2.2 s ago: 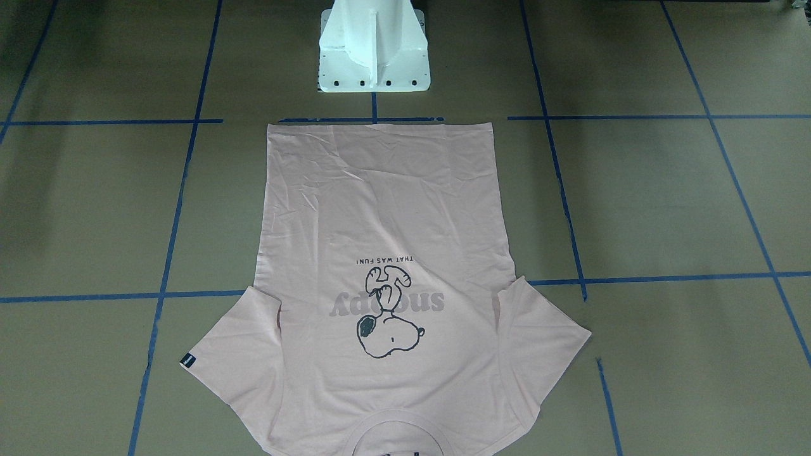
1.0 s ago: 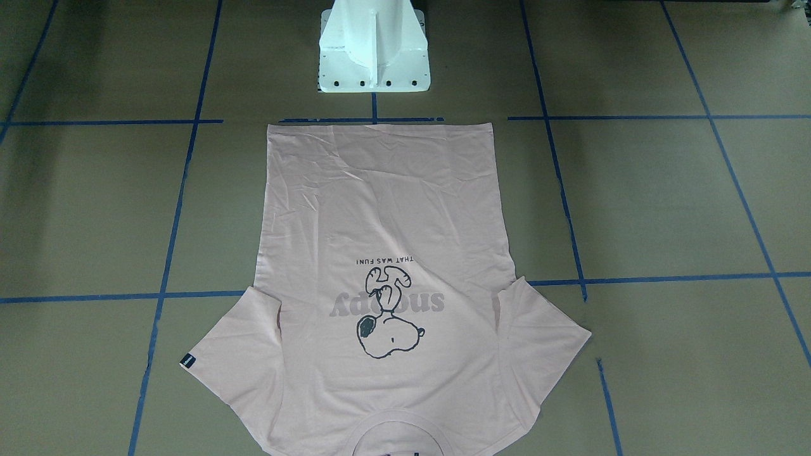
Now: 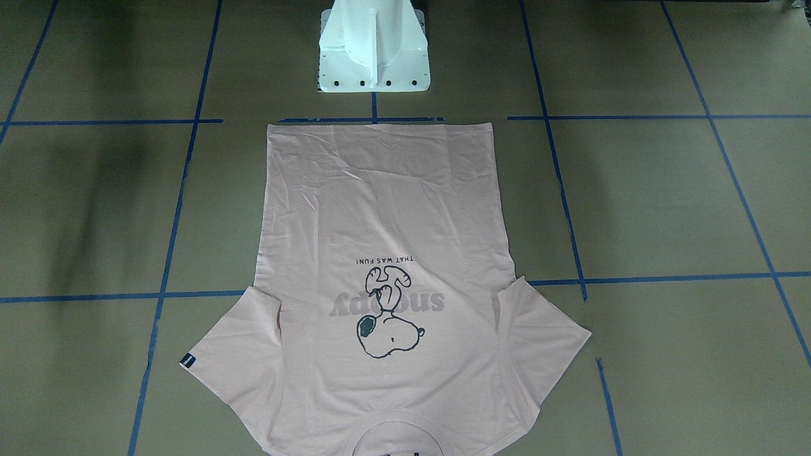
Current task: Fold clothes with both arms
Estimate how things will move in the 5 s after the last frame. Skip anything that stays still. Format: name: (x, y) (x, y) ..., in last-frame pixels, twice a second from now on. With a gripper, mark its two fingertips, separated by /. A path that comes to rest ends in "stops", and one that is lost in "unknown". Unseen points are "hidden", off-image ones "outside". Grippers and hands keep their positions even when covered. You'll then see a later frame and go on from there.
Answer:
robot's left gripper: outside outside/(779, 277) outside/(767, 276) outside/(762, 275) outside/(761, 274) outside/(761, 272) outside/(761, 269) outside/(761, 262) outside/(761, 256) stops
robot's right gripper: outside (138, 363)/(81, 367) (195, 365)/(156, 365) (204, 361)/(175, 360) (200, 361)/(174, 360) (199, 362)/(176, 360) (190, 362)/(190, 362) (192, 362)/(191, 362) (200, 365)/(177, 364) stops

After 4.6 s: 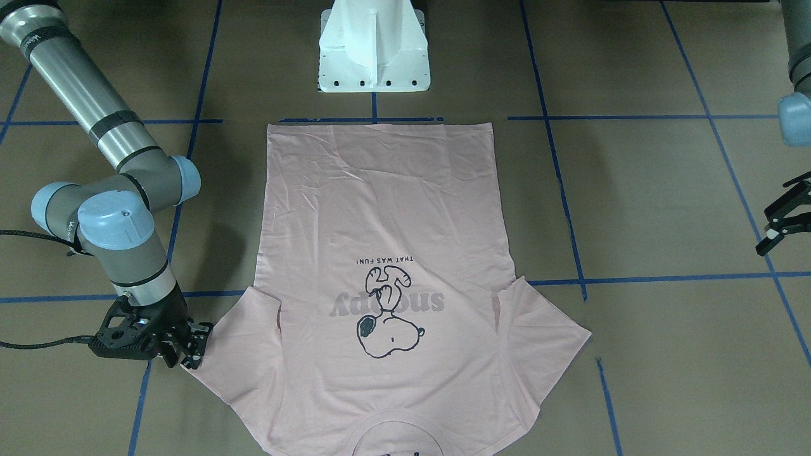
robot's left gripper: outside/(760, 255) outside/(760, 251) outside/(760, 249) outside/(760, 249) outside/(760, 249) (805, 285)/(746, 252) (710, 308)/(656, 289) (622, 327)/(583, 323) (601, 336)/(568, 335) (592, 333)/(564, 332) (592, 334)/(566, 333)
robot's right gripper: (198, 366)/(176, 364) (197, 366)/(183, 365) (202, 367)/(201, 367) (258, 352)/(257, 352) (300, 350)/(297, 349) (324, 354)/(285, 346) (252, 372)/(191, 371) (117, 361)/(57, 374) (107, 358)/(47, 372) stops

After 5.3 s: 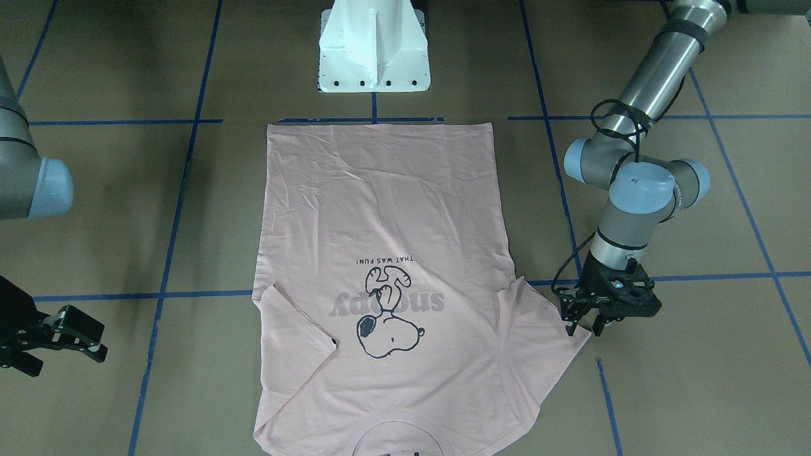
robot's left gripper: (594, 334)/(568, 333) (586, 336)/(576, 335) (582, 337)/(582, 337) (556, 328)/(556, 328) (493, 334)/(493, 334) (462, 322)/(457, 322) (466, 292)/(421, 288) (489, 236)/(440, 226) (497, 175)/(453, 164) (508, 135)/(477, 130) (504, 133)/(484, 131)
robot's right gripper: (104, 357)/(44, 371) (103, 357)/(43, 370) (103, 357)/(44, 370) (104, 357)/(44, 370) (104, 357)/(44, 370) (106, 351)/(46, 365) (151, 318)/(97, 328) (261, 209)/(213, 212) (289, 136)/(251, 136) (290, 120)/(256, 120) (289, 119)/(254, 119)

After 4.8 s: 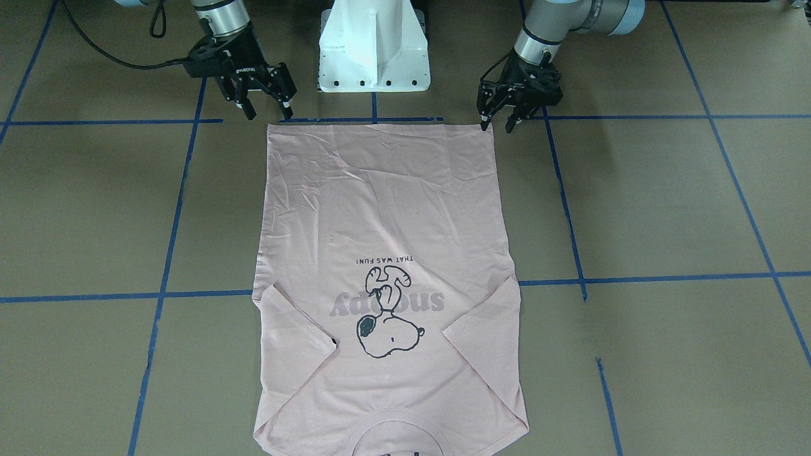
robot's left gripper: (507, 132)/(482, 129) (502, 134)/(484, 132) (494, 133)/(480, 132) (491, 130)/(479, 129) (484, 127)/(482, 127) (481, 125)/(481, 125) (476, 121)/(475, 121) (472, 120)/(472, 120) stops
robot's right gripper: (289, 119)/(255, 119) (289, 119)/(254, 119) (289, 118)/(255, 119) (290, 118)/(255, 119) (290, 118)/(255, 119) (290, 120)/(258, 119) (285, 125)/(259, 123) (285, 127)/(260, 124) (285, 128)/(263, 126) (282, 131)/(264, 129) (277, 132)/(269, 132)

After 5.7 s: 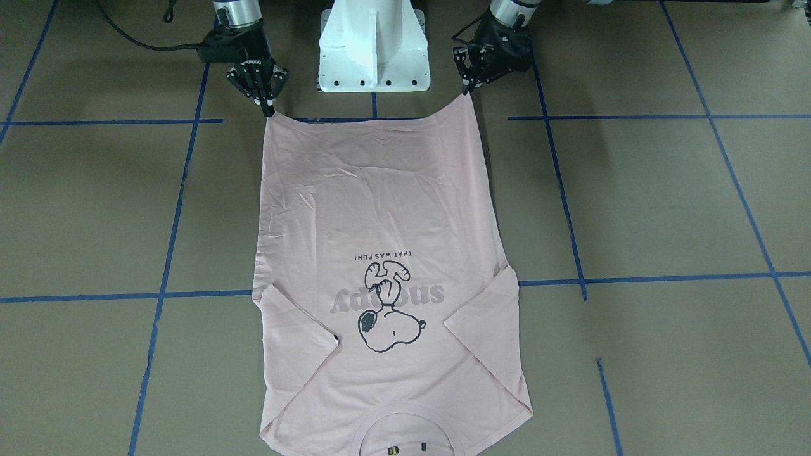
pink Snoopy T-shirt: (385, 289) (380, 211) (381, 218) (383, 241) (388, 267) stops
robot's left gripper: (465, 95)/(464, 95) (456, 17)/(455, 17) (462, 38)/(461, 37) (490, 113)/(490, 112) (518, 188)/(517, 188) (537, 271)/(537, 271) (573, 306)/(542, 303) (577, 263)/(526, 252) (521, 199)/(481, 194) (491, 181)/(466, 180) (494, 181)/(471, 180)
robot's right gripper: (271, 117)/(271, 117) (247, 36)/(247, 36) (260, 52)/(260, 52) (261, 129)/(261, 129) (259, 219)/(258, 219) (266, 314)/(264, 313) (257, 359)/(236, 355) (273, 338)/(217, 334) (270, 325)/(213, 322) stops

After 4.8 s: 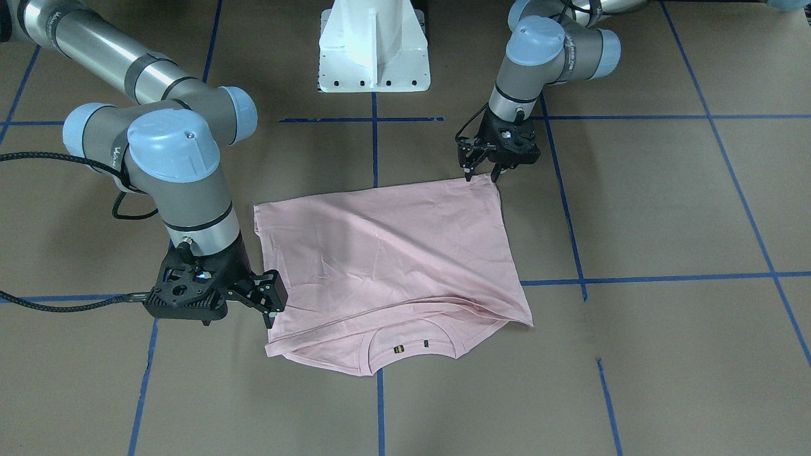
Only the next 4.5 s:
pink Snoopy T-shirt: (390, 271) (390, 271) (390, 271) (395, 274) (416, 283) (452, 309) (476, 332) stops
robot's left gripper: (491, 180)/(467, 179) (495, 181)/(473, 180) (488, 178)/(473, 177) (489, 181)/(489, 181) (545, 221)/(545, 221) (612, 324)/(612, 324) (625, 418)/(625, 418) (657, 409)/(622, 402) (671, 398)/(613, 384) (665, 396)/(607, 382)
robot's right gripper: (270, 324)/(213, 322) (270, 324)/(213, 322) (269, 324)/(212, 322) (269, 324)/(212, 322) (270, 324)/(213, 321) (269, 325)/(212, 322) (271, 323)/(215, 320) (315, 306)/(264, 300) (371, 280)/(334, 273) (383, 268)/(357, 263)

